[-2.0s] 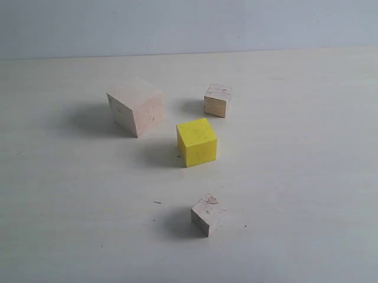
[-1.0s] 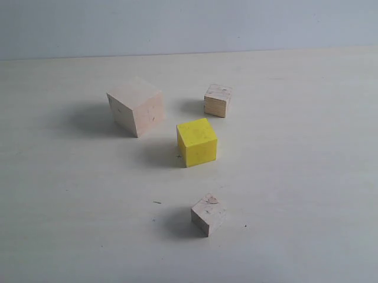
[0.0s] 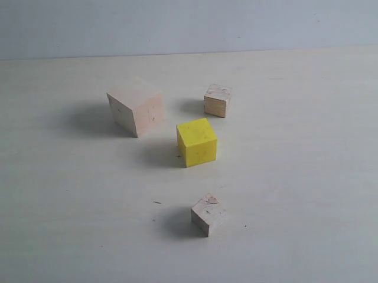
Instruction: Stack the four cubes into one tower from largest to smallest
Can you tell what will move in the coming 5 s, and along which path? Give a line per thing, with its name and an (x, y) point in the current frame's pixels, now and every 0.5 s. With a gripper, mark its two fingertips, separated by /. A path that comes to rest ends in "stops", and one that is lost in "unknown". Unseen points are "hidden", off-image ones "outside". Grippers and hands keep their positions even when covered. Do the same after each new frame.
large pale wooden cube: (136, 107) (136, 107) (136, 107) (136, 107) (136, 107) (136, 107) (136, 107) (136, 107) (136, 107) (135, 111) (137, 127)
robot's left gripper: outside outside outside outside (16, 96)/(16, 96) (56, 39)/(77, 38) (130, 61)/(132, 61) (139, 56)/(139, 56) (140, 74)/(141, 74) (140, 81)/(140, 81) (138, 102)/(138, 102)
robot's right gripper: outside outside outside (336, 72)/(337, 72) (279, 117)/(280, 117) (281, 125)/(281, 125) (282, 131)/(282, 131) (285, 142)/(285, 142) stops

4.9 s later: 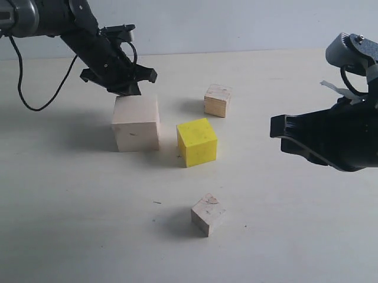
large pale wooden cube: (136, 123) (139, 142) (145, 147) (145, 147) (145, 147) (145, 147) (146, 145) (151, 139) (154, 134) stops
robot's left gripper: (137, 100)/(137, 100) (140, 121)/(140, 121) (154, 116)/(154, 116) (118, 103)/(119, 103) (105, 172)/(105, 172) (128, 187)/(128, 187) (144, 173)/(145, 173) (169, 167)/(169, 167) (175, 153)/(175, 153) (177, 151)/(178, 151) (166, 137)/(166, 137)
robot's right gripper: (283, 144)/(284, 144) (283, 144)/(284, 144) (285, 150)/(285, 150) (285, 152)/(286, 152) (286, 153)/(286, 153) (286, 153)/(286, 153) (286, 153)/(286, 153) (286, 153)/(286, 153) (286, 153)/(286, 153) (286, 153)/(286, 153) (283, 146)/(284, 146)

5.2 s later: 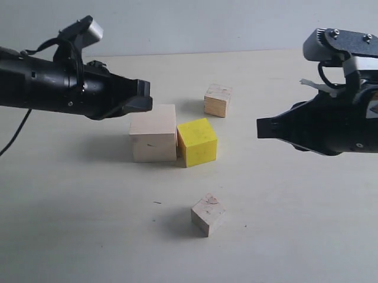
yellow cube: (197, 142) (197, 142) (197, 142) (197, 142) (197, 142) (197, 142) (197, 142) (197, 142) (197, 142) (197, 139) (207, 126)
robot's left gripper: (156, 110)/(156, 110) (133, 106)/(133, 106) (127, 110)/(127, 110) stops
robot's right gripper: (274, 130)/(274, 130) (218, 106)/(249, 101) (198, 123)/(234, 117) (187, 129)/(224, 125) (183, 138)/(226, 133) (178, 149)/(221, 143) (173, 153)/(216, 144) (176, 150)/(218, 140) (177, 154)/(218, 144) (184, 158)/(215, 151) (190, 142)/(220, 131)

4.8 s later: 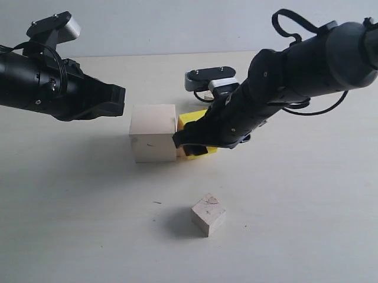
yellow cube: (197, 134) (221, 115) (183, 72) (156, 89) (159, 89) (154, 97) (153, 106) (152, 106) (151, 107) stops
robot's left gripper: (124, 110)/(125, 110) (106, 105)/(106, 105) (86, 100)/(86, 100) (84, 97)/(84, 97) (84, 96)/(85, 95) (84, 95)/(85, 95) (85, 96)/(85, 95) (85, 96)/(85, 95) (85, 96)/(86, 96) stops
robot's right gripper: (185, 153)/(215, 144) (211, 136)/(242, 123) (166, 91)/(204, 86) (124, 107)/(165, 107) (139, 108)/(178, 107) (132, 113)/(171, 111) (132, 121)/(170, 119) (131, 121)/(169, 118) (127, 122)/(170, 120) (124, 123)/(167, 125) (123, 120)/(168, 123)

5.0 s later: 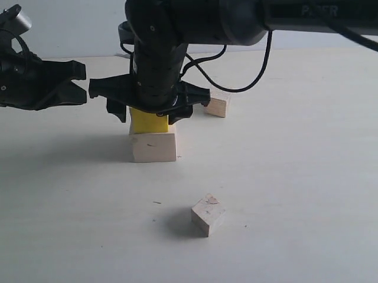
robot's left gripper: (86, 98)/(87, 98) (87, 98)/(87, 98) (87, 98)/(87, 98) (90, 104)/(90, 104) (80, 78)/(81, 78) (84, 82)/(85, 82) (89, 94)/(89, 94) (87, 101)/(88, 101) (87, 104)/(88, 104) stops
robot's right gripper: (123, 120)/(168, 123) (121, 83)/(170, 87) (196, 17)/(197, 17) (245, 27)/(245, 27) (289, 22)/(289, 22) (260, 51)/(260, 51) (222, 51)/(235, 31) (207, 80)/(219, 57) (205, 91)/(218, 64) (204, 98)/(218, 74) (205, 109)/(219, 85)

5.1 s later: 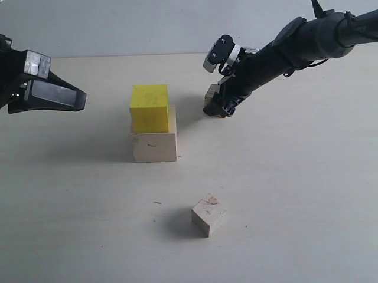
small grained wooden cube: (218, 100) (221, 96) (227, 47) (186, 28) (160, 46) (151, 68) (145, 76) (145, 76) (147, 77) (146, 80) (147, 81)
robot's left gripper: (87, 104)/(88, 104) (87, 105)/(87, 105) (87, 105)/(87, 105) (85, 107)/(86, 107) (83, 115)/(83, 115) stops
robot's right gripper: (207, 112)/(220, 89) (211, 114)/(219, 97) (222, 64)/(230, 42) (176, 43)/(177, 15) (151, 69)/(151, 41) (143, 91)/(144, 64) (141, 93)/(142, 66) (141, 94)/(143, 67) (141, 95)/(142, 68) (141, 98)/(142, 72) (141, 99)/(142, 73)

